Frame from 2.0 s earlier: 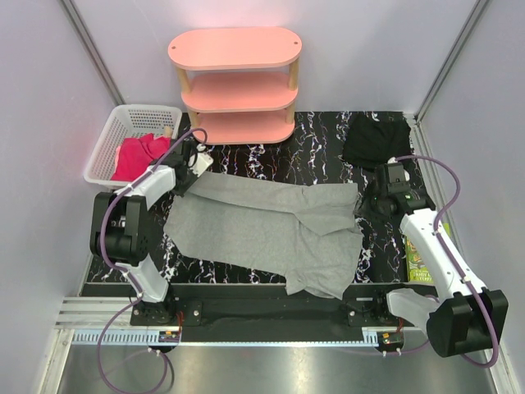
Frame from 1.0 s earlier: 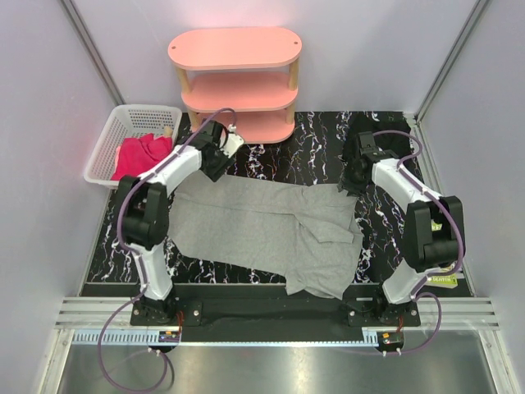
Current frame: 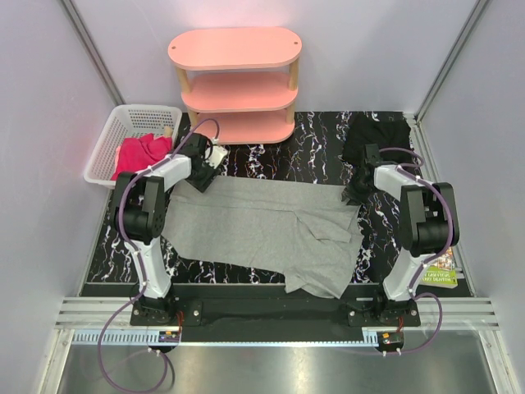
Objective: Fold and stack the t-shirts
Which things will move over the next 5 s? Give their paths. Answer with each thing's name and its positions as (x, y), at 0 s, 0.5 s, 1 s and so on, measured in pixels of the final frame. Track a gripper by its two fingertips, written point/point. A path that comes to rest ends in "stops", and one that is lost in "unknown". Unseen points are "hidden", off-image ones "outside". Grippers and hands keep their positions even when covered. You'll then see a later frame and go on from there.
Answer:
grey t-shirt: (268, 229) (272, 225) (272, 225) (272, 225) (272, 225) (272, 221) (273, 212) stops
robot's left gripper: (193, 182)/(203, 190) (199, 172)/(209, 180) (197, 164)/(208, 172) (193, 188)/(203, 196) (193, 187)/(202, 194) (194, 181)/(203, 188) (193, 173)/(202, 179) (171, 153)/(186, 163) (164, 231)/(174, 243) (170, 221)/(181, 232) (169, 217)/(181, 228)
robot's right gripper: (345, 200)/(349, 203) (352, 179)/(356, 182) (353, 161)/(358, 164) (322, 182)/(328, 185) (327, 185)/(331, 187) (332, 182)/(336, 184) (329, 169)/(332, 171) (326, 151)/(334, 155) (311, 225)/(319, 225) (298, 265)/(308, 262) (326, 284)/(343, 287)

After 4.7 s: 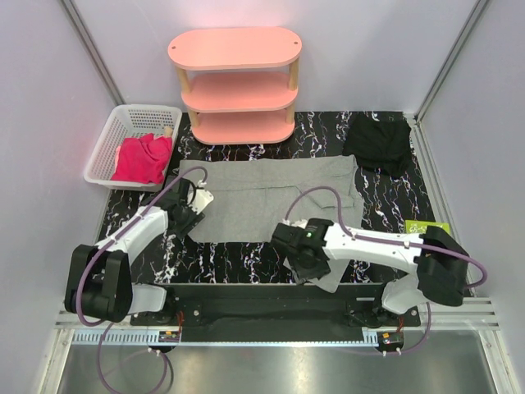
grey t-shirt: (273, 210) (273, 210) (273, 210) (273, 210) (273, 210) (273, 210) (273, 210) (273, 208) (272, 211) (270, 222) (270, 215)
robot's left gripper: (171, 220)/(182, 231) (169, 217)/(180, 228) (169, 216)/(181, 227) (168, 214)/(180, 225) (165, 213)/(178, 224) (165, 213)/(178, 224) (166, 214)/(181, 228) (173, 219)/(180, 225) (177, 224)/(177, 224) (169, 228)/(169, 228) (177, 204)/(178, 204)
robot's right gripper: (303, 282)/(318, 277) (330, 287)/(346, 291) (328, 283)/(340, 288) (328, 280)/(339, 284) (323, 278)/(335, 283) (326, 280)/(326, 280) (326, 274)/(326, 274) (327, 270)/(327, 270) (329, 267)/(329, 267) (336, 278)/(336, 278) (342, 243)/(342, 243)

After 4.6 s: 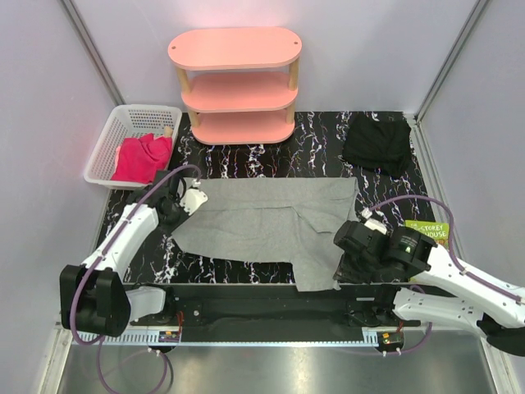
grey t-shirt: (270, 224) (270, 213) (271, 206) (271, 205) (271, 204) (271, 204) (273, 204) (281, 204) (288, 206) stops
robot's left gripper: (169, 229)/(169, 229) (179, 198)/(179, 199) (179, 195)/(179, 196) (172, 181)/(185, 197) (165, 179)/(184, 201) (181, 201)/(196, 220) (190, 194)/(205, 213) (186, 186)/(203, 207) (204, 197)/(218, 218) (204, 197)/(218, 217) (204, 192)/(218, 211)
robot's right gripper: (336, 276)/(336, 276) (345, 237)/(345, 237) (340, 195)/(340, 195) (333, 176)/(347, 184) (328, 171)/(347, 181) (325, 216)/(332, 220) (324, 220)/(330, 223) (346, 222)/(352, 225) (353, 226)/(359, 229) (351, 230)/(357, 233) (351, 230)/(356, 233)

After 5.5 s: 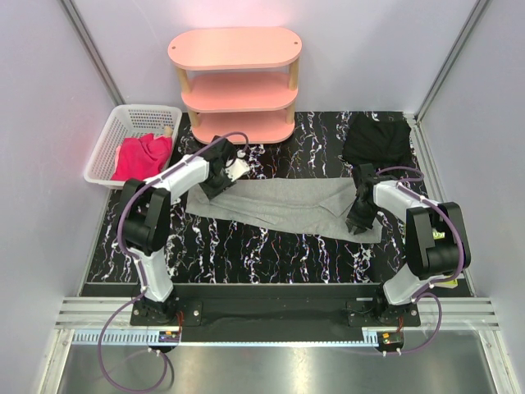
robot's left gripper: (206, 191)/(211, 198) (210, 191)/(210, 192) (197, 168)/(210, 190) (184, 179)/(200, 201) (188, 195)/(204, 216) (194, 192)/(208, 212) (191, 188)/(206, 209) (195, 192)/(206, 206) (198, 194)/(201, 199) (198, 196)/(198, 196) (186, 187)/(186, 187)

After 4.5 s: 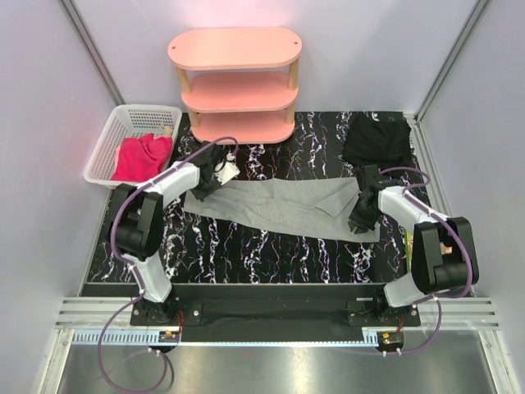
robot's left gripper: (197, 196)/(197, 196) (186, 188)/(186, 189) (179, 208)/(179, 209) (185, 191)/(189, 199) (171, 178)/(187, 200) (189, 202)/(205, 222) (187, 201)/(206, 216) (187, 207)/(207, 221) (182, 215)/(202, 230) (178, 213)/(199, 228) (195, 205)/(215, 219)
robot's right gripper: (353, 230)/(355, 231) (353, 230)/(356, 232) (353, 229)/(356, 230) (353, 229)/(356, 230) (354, 229)/(356, 230) (347, 210)/(350, 212) (322, 210)/(329, 211) (334, 205)/(339, 205) (329, 206)/(341, 206) (329, 212)/(340, 212) (329, 212)/(338, 212)

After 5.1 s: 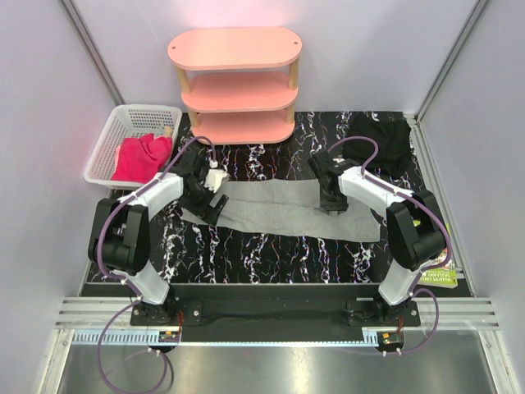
grey t-shirt: (284, 209) (284, 209) (283, 208) (282, 207) (280, 205) (278, 206) (276, 207) (275, 208) (276, 206) (275, 202) (275, 201)
robot's left gripper: (195, 211)/(215, 224) (188, 218)/(207, 230) (185, 218)/(205, 231) (184, 218)/(204, 231) (181, 219)/(201, 232) (177, 224)/(197, 238) stops
robot's right gripper: (329, 212)/(338, 212) (328, 210)/(337, 210) (324, 203)/(327, 203) (324, 192)/(324, 192) (308, 185)/(333, 185) (340, 150)/(367, 158) (317, 191)/(340, 202) (310, 186)/(331, 198) (305, 170)/(324, 182) (304, 148)/(323, 160) (308, 146)/(326, 160)

